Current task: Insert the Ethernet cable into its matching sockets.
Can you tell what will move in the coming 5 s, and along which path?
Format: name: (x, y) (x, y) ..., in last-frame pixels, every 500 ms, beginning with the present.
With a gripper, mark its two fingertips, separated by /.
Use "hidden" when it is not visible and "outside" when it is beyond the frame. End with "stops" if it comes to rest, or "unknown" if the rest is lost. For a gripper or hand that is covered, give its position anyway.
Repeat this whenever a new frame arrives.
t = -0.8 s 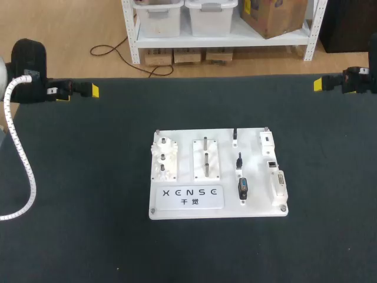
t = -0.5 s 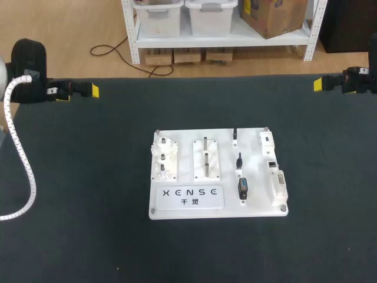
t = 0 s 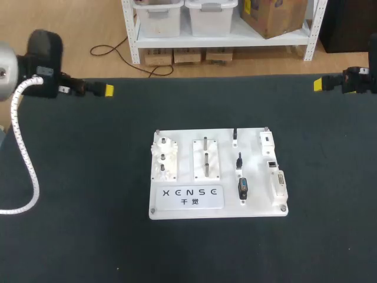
robot's left gripper: (83, 85)/(110, 91) (130, 97)/(148, 120) (159, 116)/(161, 147) (171, 133)/(162, 164) (168, 144)/(165, 175) (167, 144)/(167, 176) stops
robot's right gripper: (316, 87)/(342, 89) (316, 87)/(342, 89) (316, 87)/(342, 89) (316, 87)/(342, 89) (316, 87)/(342, 89) (316, 87)/(342, 89) (287, 95)/(314, 95) (243, 124)/(279, 123) (228, 148)/(265, 145) (223, 161)/(260, 157) (235, 163)/(248, 162)

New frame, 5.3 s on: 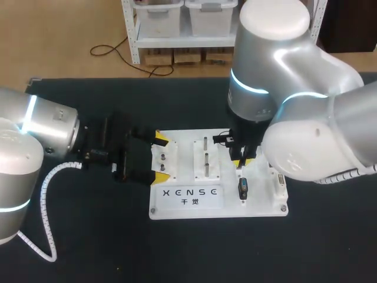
black Ethernet plug: (242, 162) (245, 147) (266, 146) (270, 153) (273, 155) (276, 156) (278, 156) stops
robot's right gripper: (239, 164)/(244, 163) (242, 150)/(247, 149) (264, 148)/(269, 147) (268, 156)/(273, 156) (271, 158)/(276, 158) (273, 157)/(278, 157) (275, 158)/(280, 158) (274, 158)/(279, 157) (275, 159)/(280, 159) stops

